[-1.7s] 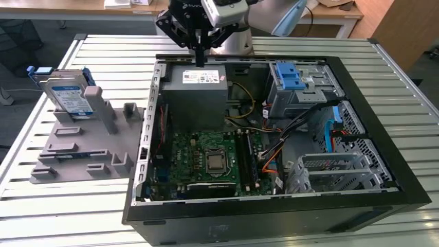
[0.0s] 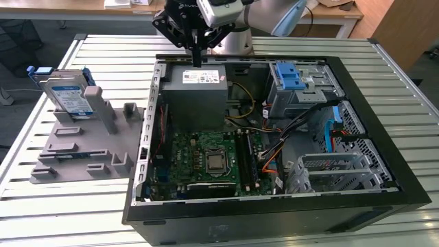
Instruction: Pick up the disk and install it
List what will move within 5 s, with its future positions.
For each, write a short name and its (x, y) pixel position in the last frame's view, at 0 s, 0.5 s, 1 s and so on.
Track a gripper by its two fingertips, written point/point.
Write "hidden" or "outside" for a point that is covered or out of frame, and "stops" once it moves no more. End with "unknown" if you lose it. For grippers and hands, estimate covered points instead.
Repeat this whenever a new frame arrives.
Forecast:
gripper: (198, 65)/(198, 65) (197, 65)/(196, 65) (194, 64)/(194, 64) (189, 61)/(188, 61) (178, 59)/(178, 59) (177, 59)/(177, 59) (176, 59)/(176, 59) (175, 59)/(175, 59) stops

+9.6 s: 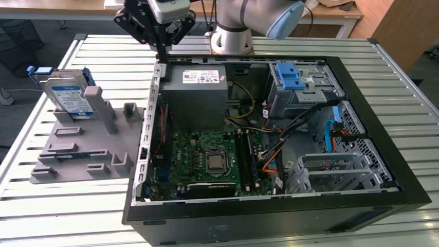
gripper: (166, 61)/(165, 61) (165, 61)/(164, 61) (164, 61)/(163, 61) (163, 61)/(162, 61) (162, 62)/(162, 62) (161, 62)/(161, 62) (160, 62)/(160, 62) (159, 62)/(159, 62) stops

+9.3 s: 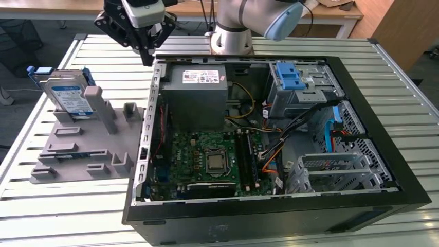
gripper: (150, 64)/(149, 64) (149, 64)/(148, 64) (148, 64)/(147, 64) (147, 64)/(147, 64) (146, 64)/(146, 64) (145, 65)/(145, 65) (144, 65)/(144, 65) (143, 65)/(143, 65) stops

